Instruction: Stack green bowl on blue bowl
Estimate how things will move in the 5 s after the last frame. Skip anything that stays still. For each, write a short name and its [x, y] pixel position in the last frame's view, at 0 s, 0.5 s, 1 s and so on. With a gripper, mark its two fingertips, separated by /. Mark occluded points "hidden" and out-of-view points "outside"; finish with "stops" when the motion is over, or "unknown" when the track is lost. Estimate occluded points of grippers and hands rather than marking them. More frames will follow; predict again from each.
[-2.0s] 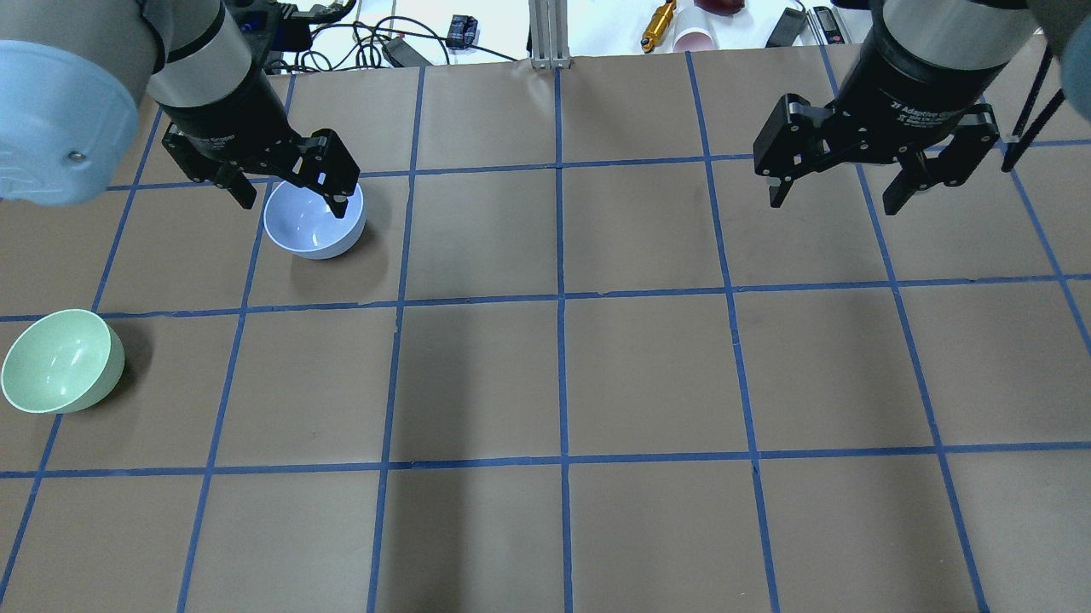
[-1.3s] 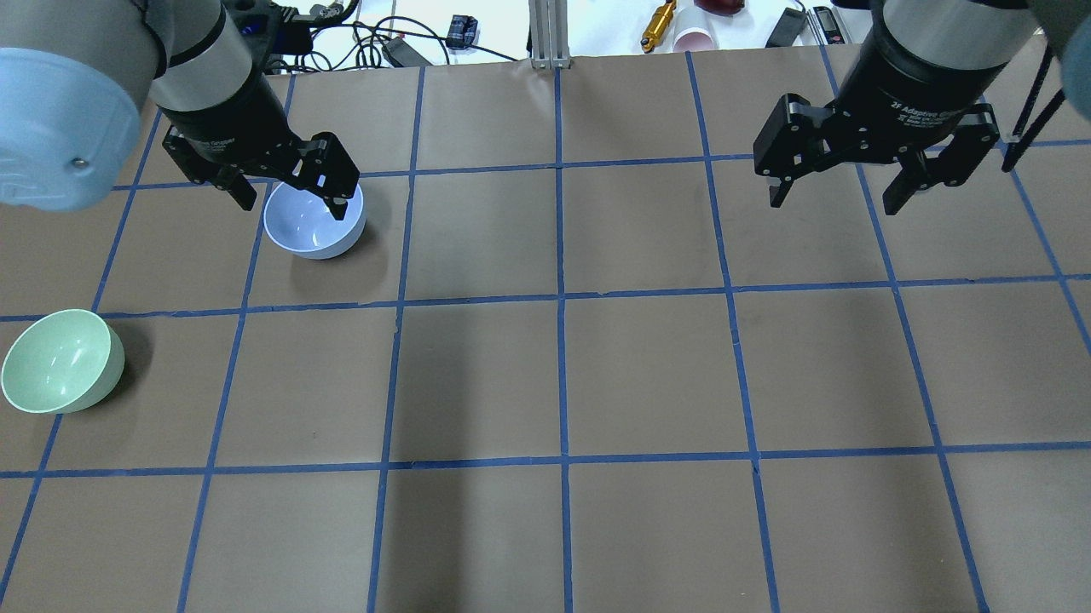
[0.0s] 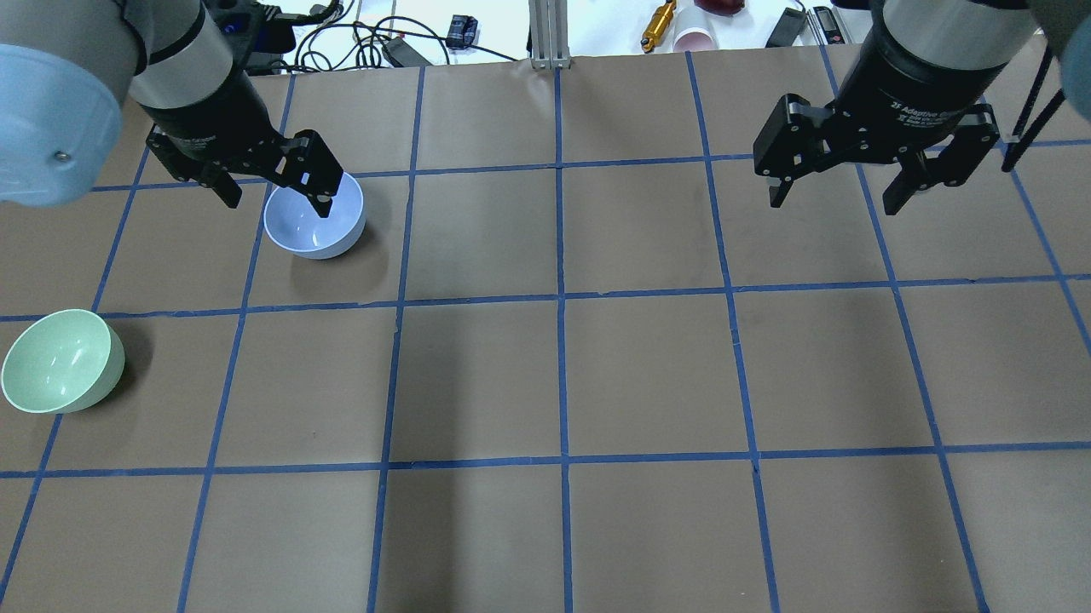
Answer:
robot's left gripper: [240, 202]/[322, 210] [155, 221]/[233, 228] [68, 268]/[138, 271] [16, 300]/[77, 303] outside/[44, 324] outside/[39, 350] outside/[45, 370] [11, 383]/[57, 382] [17, 385]/[61, 384] [25, 386]/[64, 385] [45, 388]/[54, 387]

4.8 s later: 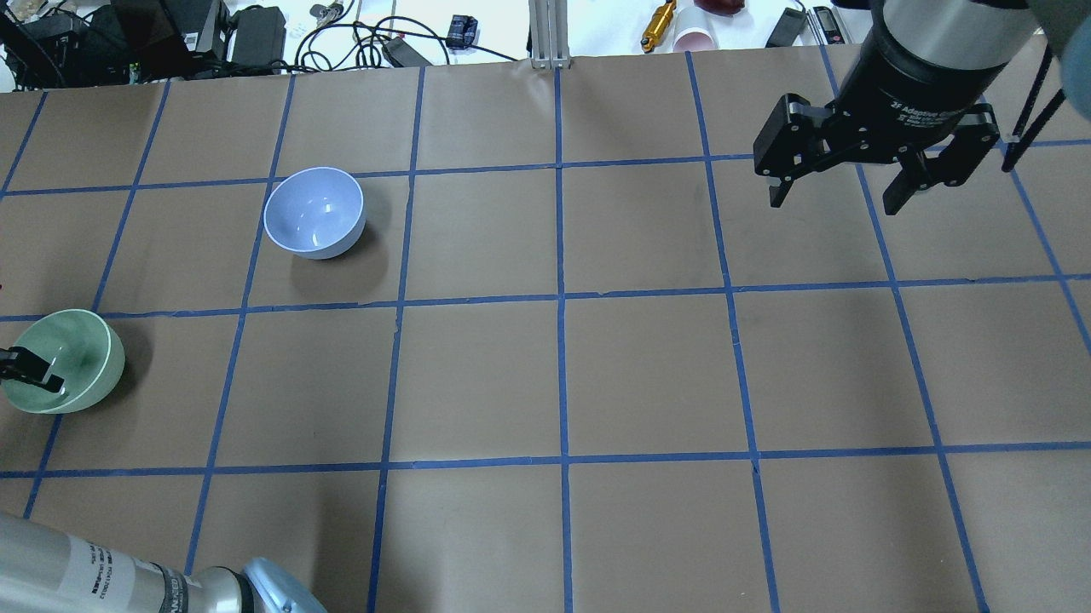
green bowl: [63, 361] [62, 364] [62, 368] [67, 355] [78, 326] [121, 283] [171, 236] [217, 199] [250, 186] [282, 174] [302, 173]
robot's left gripper: [35, 387]/[61, 386] [46, 388]/[53, 387] [43, 385]/[50, 385] [43, 378]/[48, 377] [49, 354]/[54, 353] [109, 300]/[115, 299] [148, 252]/[153, 250] [197, 230]/[202, 228] [234, 213]/[240, 211] [250, 206]/[256, 203] [271, 204]/[277, 201]

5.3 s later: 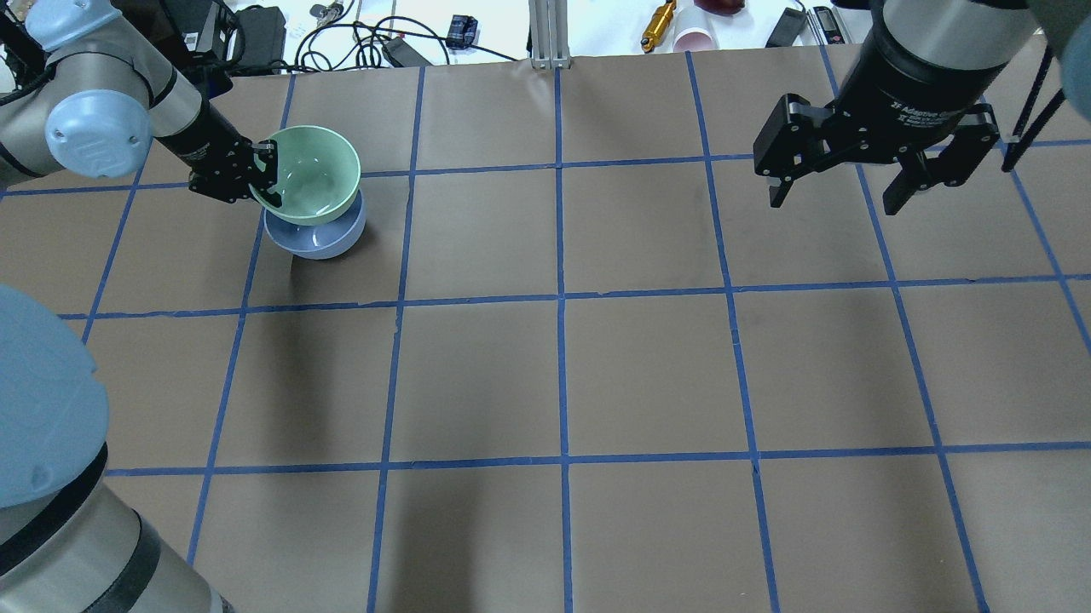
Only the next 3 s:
green bowl: [307, 175] [314, 198] [311, 205] stops
robot's left gripper: [274, 205]/[279, 203] [270, 210]/[283, 205] [235, 208]/[284, 189] [208, 195]/[273, 176] [252, 186]/[327, 172] [268, 177]/[348, 165] [277, 174]/[358, 163]

